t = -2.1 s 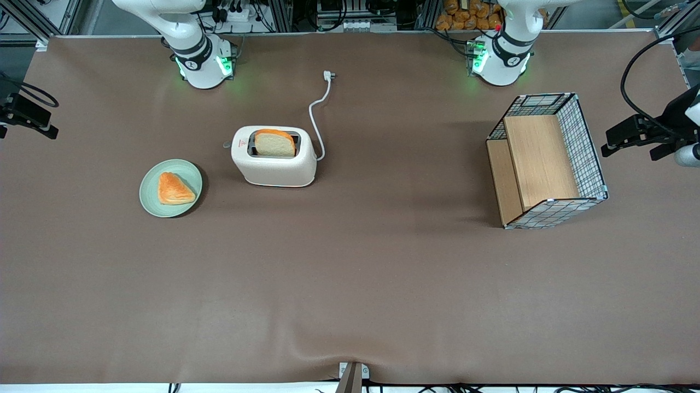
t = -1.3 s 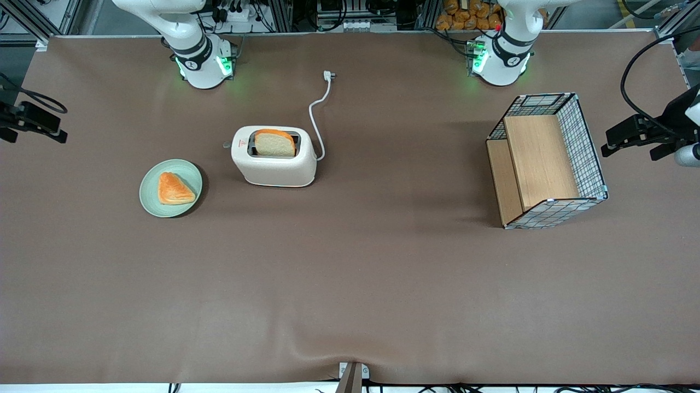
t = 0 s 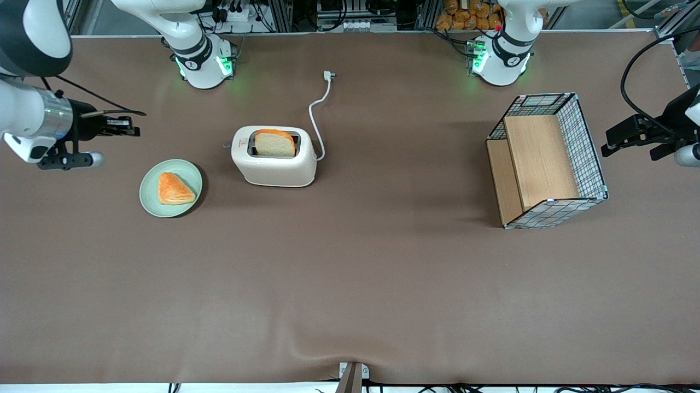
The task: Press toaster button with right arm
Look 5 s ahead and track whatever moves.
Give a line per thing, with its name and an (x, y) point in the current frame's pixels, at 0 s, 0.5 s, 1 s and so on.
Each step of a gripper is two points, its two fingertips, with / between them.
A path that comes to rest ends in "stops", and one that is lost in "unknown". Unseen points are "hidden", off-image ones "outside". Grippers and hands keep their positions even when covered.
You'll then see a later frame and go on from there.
gripper: (138, 132)/(139, 132) (161, 128)/(162, 128) (189, 130)/(189, 130) (208, 136)/(208, 136) (220, 138)/(220, 138) (224, 141)/(224, 141) (225, 144)/(225, 144) (226, 146)/(226, 146) (227, 149)/(228, 150) stops

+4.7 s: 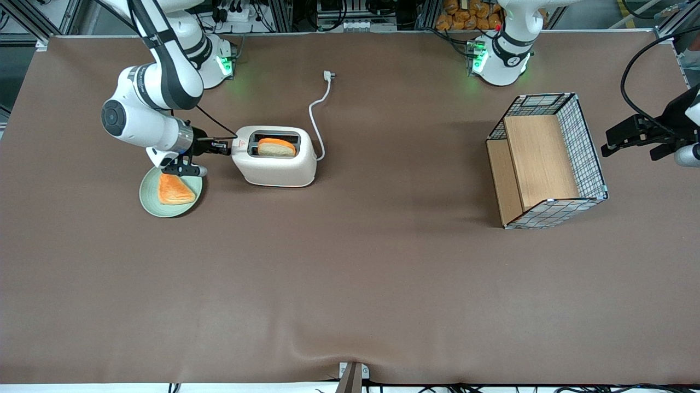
gripper: (228, 152)/(228, 152) (229, 153)/(229, 153) (230, 154)/(230, 154) (231, 156)/(231, 156) (231, 156)/(232, 156) (232, 157)/(232, 157) (232, 156)/(232, 156) (231, 156)/(232, 156) (223, 162)/(224, 162) (191, 168)/(206, 166) (139, 175)/(167, 170)

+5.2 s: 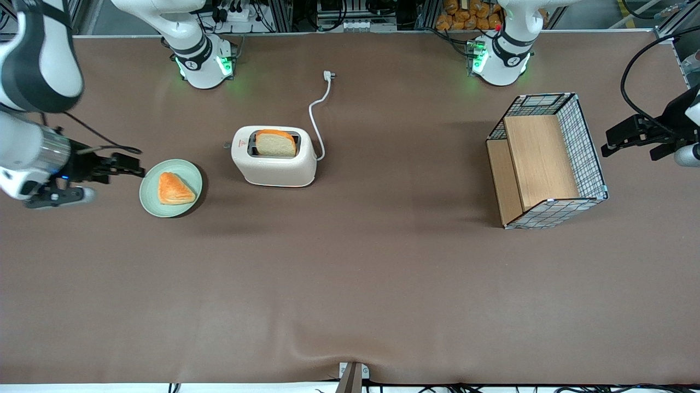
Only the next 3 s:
gripper: (109, 180)/(142, 174) (66, 179)/(106, 171) (34, 141)/(79, 141) (26, 125)/(71, 126) (20, 126)/(66, 129) stops

